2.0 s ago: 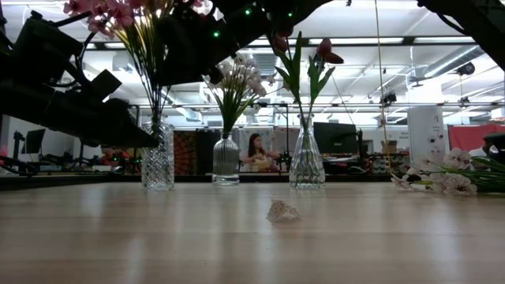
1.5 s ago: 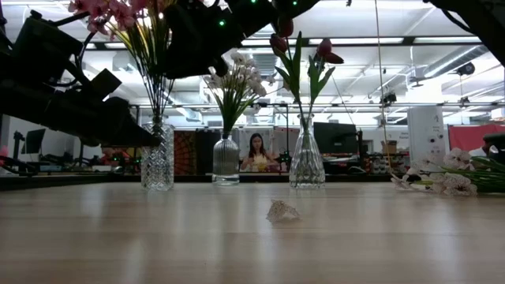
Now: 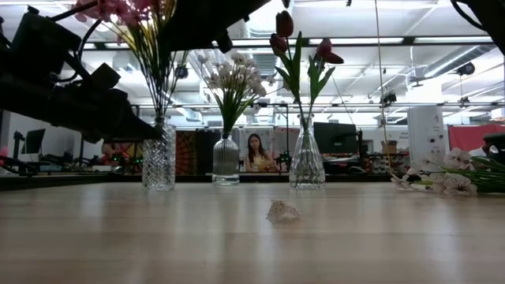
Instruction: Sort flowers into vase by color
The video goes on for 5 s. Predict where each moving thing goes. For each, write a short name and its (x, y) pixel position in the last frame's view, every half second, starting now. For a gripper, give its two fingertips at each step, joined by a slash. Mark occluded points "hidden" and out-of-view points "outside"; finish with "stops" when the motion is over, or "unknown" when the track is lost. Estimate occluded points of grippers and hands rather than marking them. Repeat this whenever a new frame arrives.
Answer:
robot's left gripper: (151, 139)/(160, 137) (153, 135)/(162, 132) (153, 133)/(162, 130) (154, 128)/(163, 124) (155, 123)/(163, 118) (155, 121)/(163, 115) (160, 118)/(169, 113) (160, 116)/(169, 109) stops
robot's right gripper: (159, 39)/(168, 47) (160, 33)/(169, 41) (166, 22)/(175, 31) (168, 17)/(176, 26) (169, 13)/(178, 22) (174, 10)/(182, 20) (194, 14)/(200, 24) (203, 16)/(209, 26) (208, 7)/(214, 18) (213, 67)/(219, 74) (202, 87)/(206, 91)

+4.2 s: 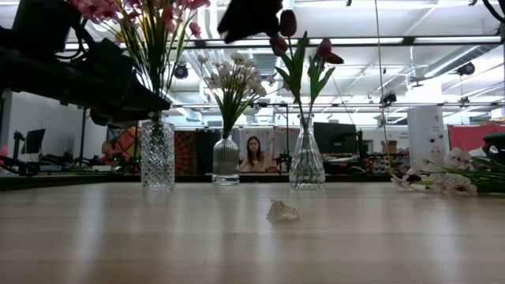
robot's left gripper: (160, 114)/(169, 106) (160, 114)/(170, 106) (161, 116)/(170, 106) (161, 116)/(170, 105) (160, 119)/(170, 106) (161, 120)/(170, 106) (161, 124)/(169, 111) (160, 126)/(168, 111) (158, 128)/(164, 114) (155, 123)/(159, 106) (155, 120)/(160, 101)
robot's right gripper: (220, 29)/(225, 39) (203, 80)/(209, 86) (197, 90)/(202, 93) (187, 100)/(191, 102) (160, 128)/(164, 129) (149, 136)/(152, 136) stops

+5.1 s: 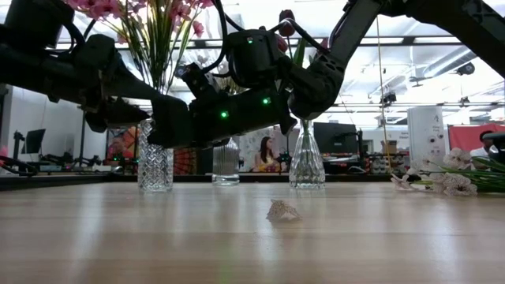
diamond-patterned cylindrical glass vase: (156, 153) (158, 152) (163, 152) (166, 152) (166, 152) (167, 152) (170, 152) stops
robot's left gripper: (155, 120)/(160, 101) (155, 117)/(160, 95) (156, 112)/(159, 87) stops
robot's right gripper: (152, 139)/(154, 139) (152, 139)/(154, 139) (154, 139)/(155, 139) (153, 135)/(155, 135) (154, 128)/(156, 128) (156, 120)/(158, 120) stops

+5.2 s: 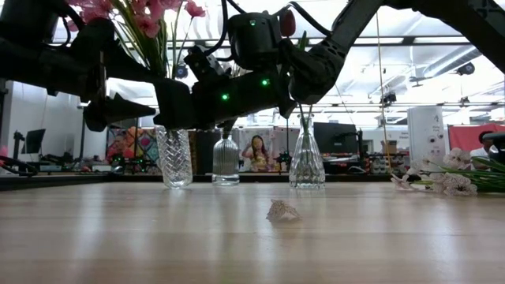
robot's right gripper: (157, 119)/(159, 119) (156, 125)/(158, 125) (180, 107)/(181, 107) (182, 110)/(188, 111) (175, 100)/(190, 103) (166, 119)/(182, 117) (170, 124)/(186, 121) (167, 130)/(182, 126) (168, 134)/(183, 128) (162, 131)/(177, 125) (163, 130)/(175, 127)

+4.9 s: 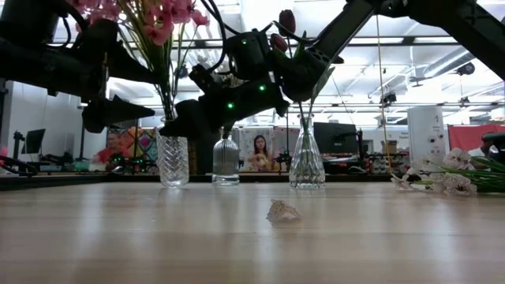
robot's left gripper: (154, 112)/(162, 84) (155, 115)/(157, 84) (125, 139)/(117, 96) (116, 104)/(107, 56) (79, 101)/(78, 67) (54, 75)/(53, 43) (71, 42)/(72, 14) (71, 44)/(74, 18) (72, 44)/(75, 19) (72, 44)/(75, 19) (80, 35)/(81, 8)
robot's right gripper: (163, 131)/(175, 128) (161, 129)/(174, 130) (159, 127)/(171, 132) (160, 130)/(173, 134) (161, 131)/(173, 135) (157, 128)/(169, 135) (155, 124)/(168, 131) (157, 123)/(172, 130) (161, 117)/(175, 124) (176, 109)/(188, 116) (186, 78)/(196, 89)

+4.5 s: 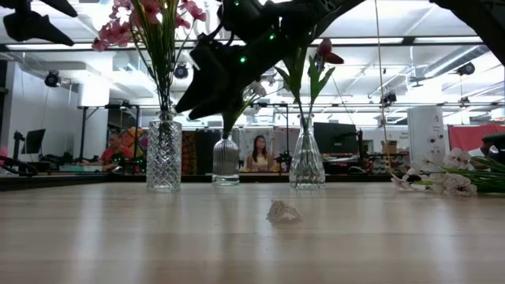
white blossom bouquet: (459, 174) (459, 174) (459, 174) (459, 174) (459, 174) (460, 174) (459, 174) (452, 172) (440, 157) (408, 86) (402, 8)
robot's left gripper: (72, 44)/(75, 19) (80, 35)/(81, 8) (87, 30)/(89, 7) (93, 20)/outside (94, 18)/outside (94, 18)/outside (97, 12)/outside (98, 8)/outside outside outside outside
robot's right gripper: (176, 109)/(188, 116) (186, 78)/(196, 89) outside/(247, 23) (391, 25)/(393, 48) (459, 105)/(475, 107) (495, 161)/outside outside outside (497, 179)/(498, 179) (441, 93)/(441, 94) outside

